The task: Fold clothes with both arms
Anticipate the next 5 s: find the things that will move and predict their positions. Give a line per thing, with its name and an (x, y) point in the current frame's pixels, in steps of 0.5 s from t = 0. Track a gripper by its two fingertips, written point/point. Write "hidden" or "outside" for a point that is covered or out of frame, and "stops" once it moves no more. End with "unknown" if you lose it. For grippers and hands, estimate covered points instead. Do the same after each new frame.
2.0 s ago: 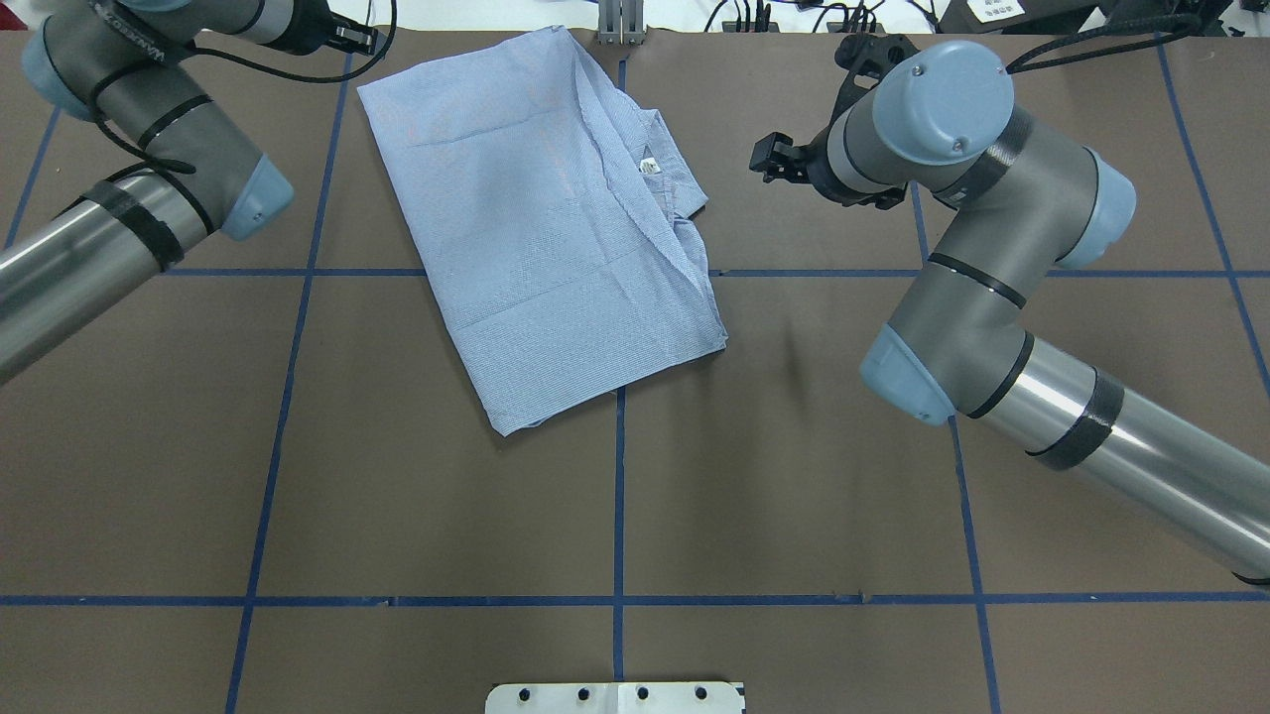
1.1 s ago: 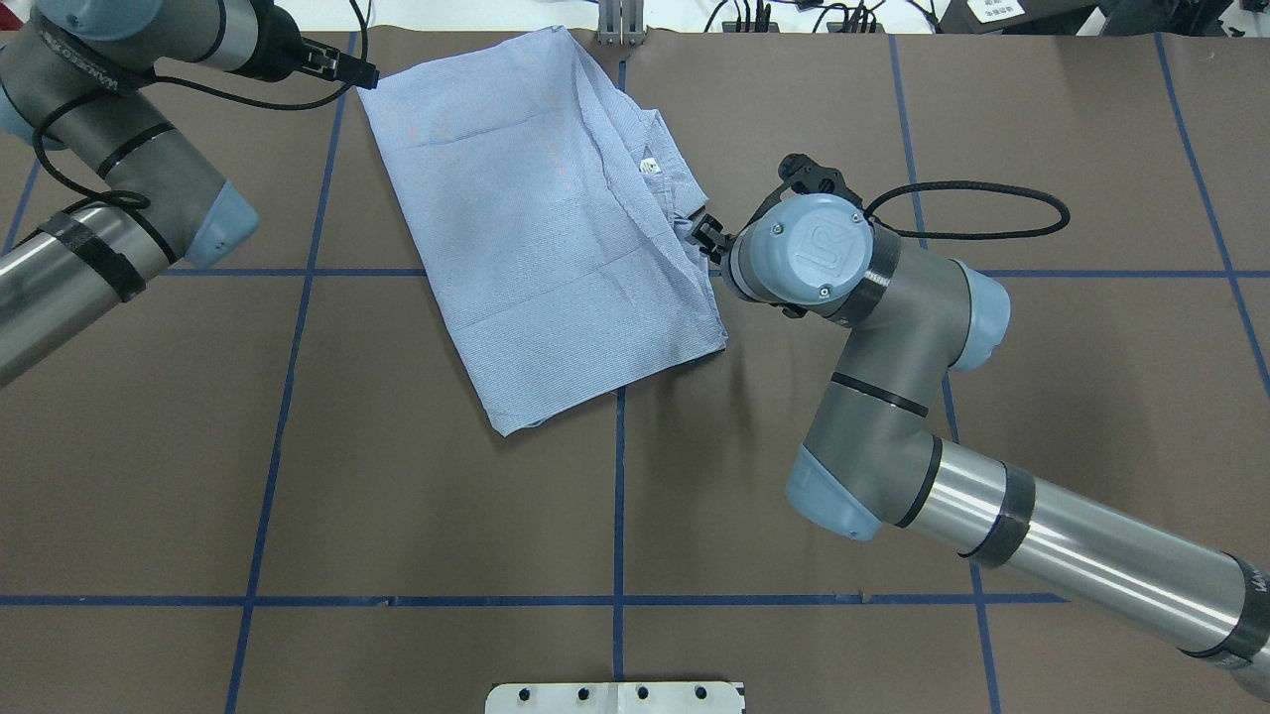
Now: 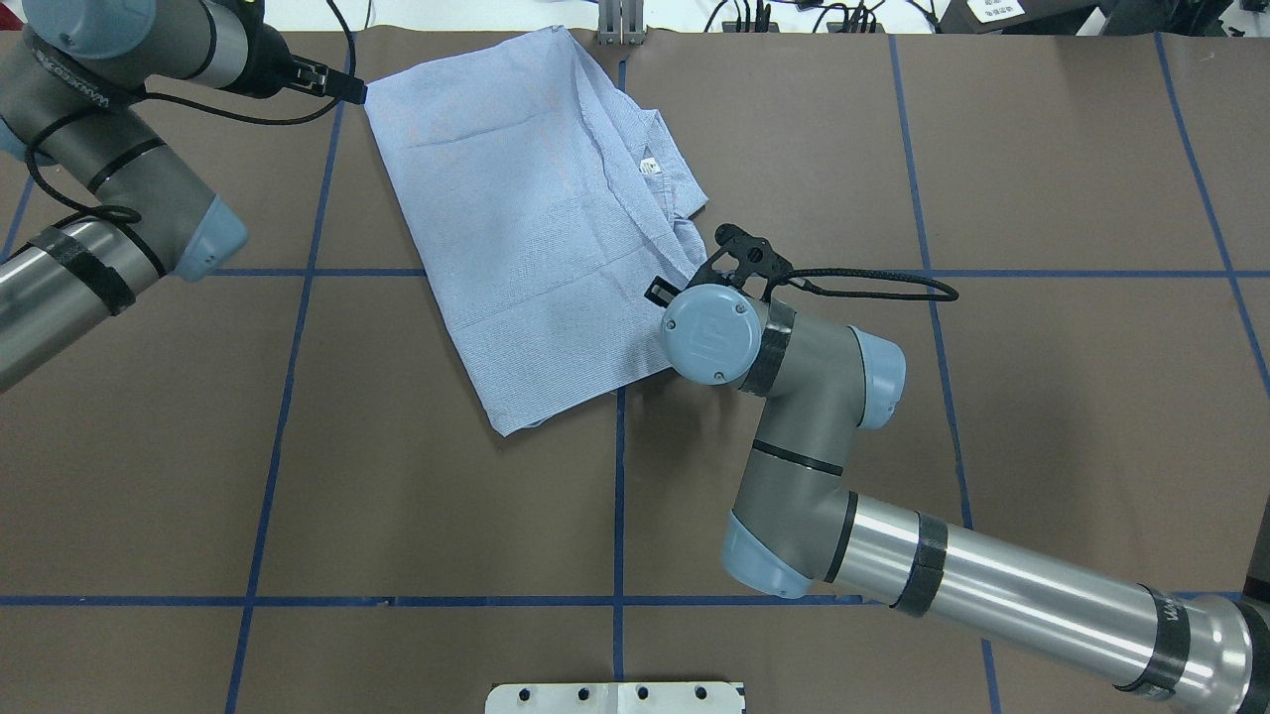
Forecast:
light blue striped shirt: (544, 228) (544, 228) (544, 228) (544, 228) (544, 228) (543, 228) (541, 230) (551, 253) (570, 292) (587, 327) (587, 327)
robot's left gripper: (303, 76)/(365, 96) (301, 78)/(363, 98) (299, 79)/(361, 99) (300, 78)/(362, 98) (300, 76)/(362, 96) (300, 76)/(362, 95) (301, 75)/(363, 95) (300, 84)/(361, 105) (311, 152)/(368, 167) (325, 328)/(382, 336) (398, 464)/(459, 458)
robot's right gripper: (677, 300)/(729, 335) (688, 304)/(738, 333) (692, 307)/(730, 329) (688, 313)/(726, 334) (688, 312)/(725, 333) (681, 311)/(711, 329) (686, 320)/(689, 322) (669, 314)/(672, 316) (683, 370)/(686, 372) (689, 402)/(692, 404) (692, 402)/(695, 404)

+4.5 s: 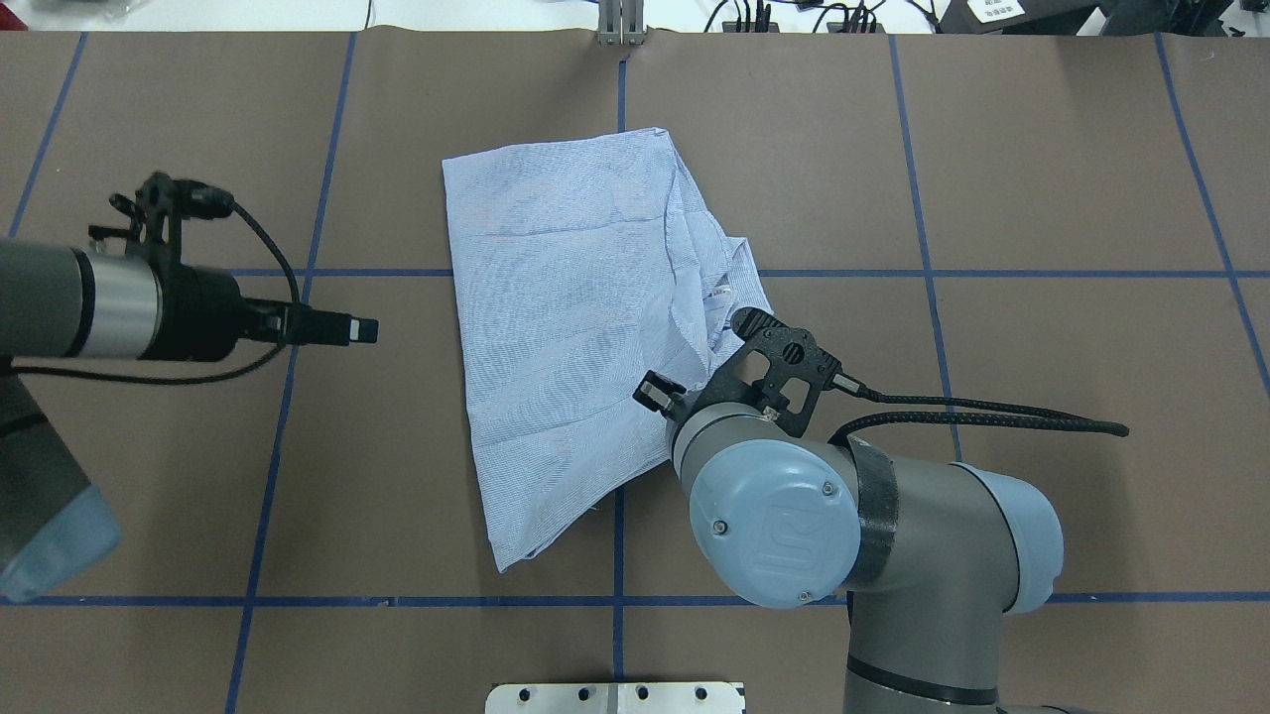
light blue striped shirt: (587, 327) (587, 327) (587, 327) (587, 327) (587, 327) (589, 329) (586, 360) (589, 415) (576, 369) (571, 349) (567, 337)
robot's left gripper: (321, 315)/(378, 324) (394, 457)/(454, 451) (443, 527)/(501, 508) (489, 554)/(543, 529) (499, 542)/(544, 520) (525, 527)/(531, 525) (526, 531)/(527, 531) (496, 522)/(497, 521) (494, 373)/(495, 373) (464, 259)/(465, 259) (448, 250)/(449, 250)
robot's right gripper: (688, 401)/(692, 403) (692, 402)/(695, 404) (692, 402)/(696, 404) (692, 402)/(696, 404) (692, 402)/(695, 404) (694, 403)/(697, 405) (712, 407)/(715, 409) (743, 443)/(746, 445) (697, 368)/(700, 370) (654, 271)/(657, 273) (634, 233)/(636, 235)

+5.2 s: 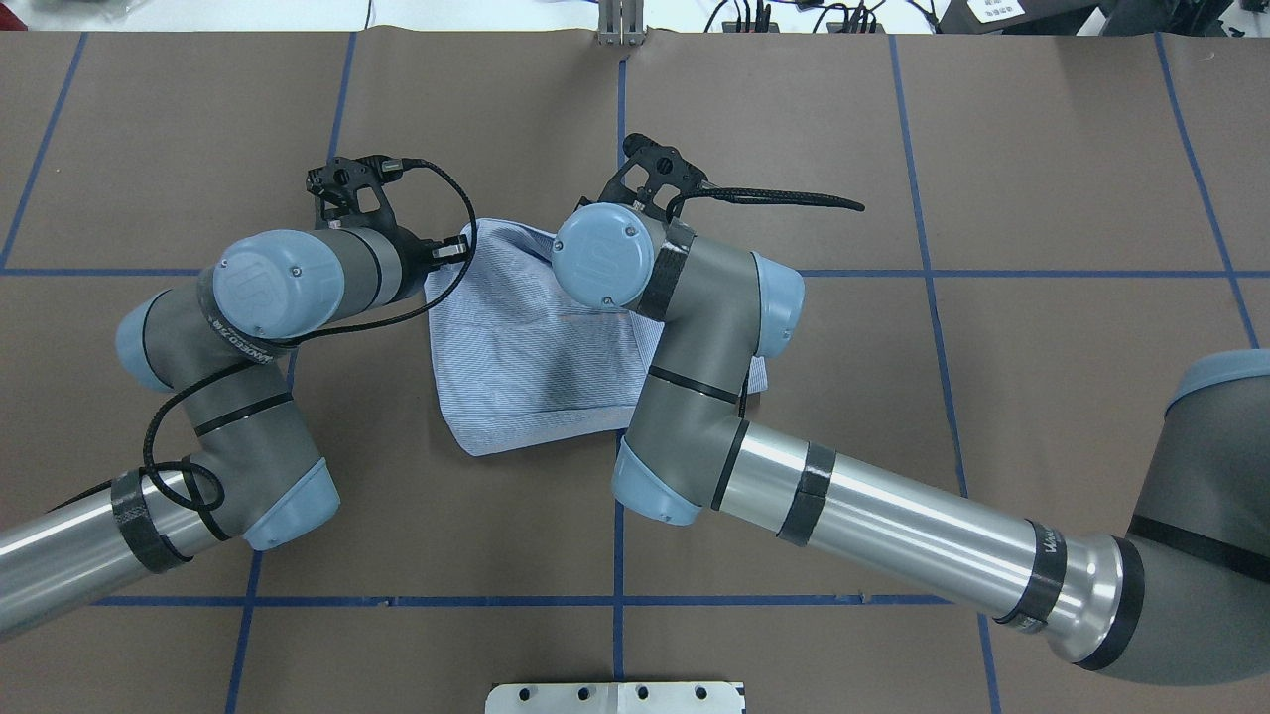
robot's left gripper: (442, 252)/(452, 251) (400, 231)/(458, 233) (284, 160)/(356, 187) (26, 58)/(103, 112) outside outside outside outside outside outside outside
robot's right gripper: (631, 230)/(635, 232) (602, 185)/(649, 206) (684, 135)/(764, 153) (976, 122)/(1069, 117) outside outside outside outside outside outside outside

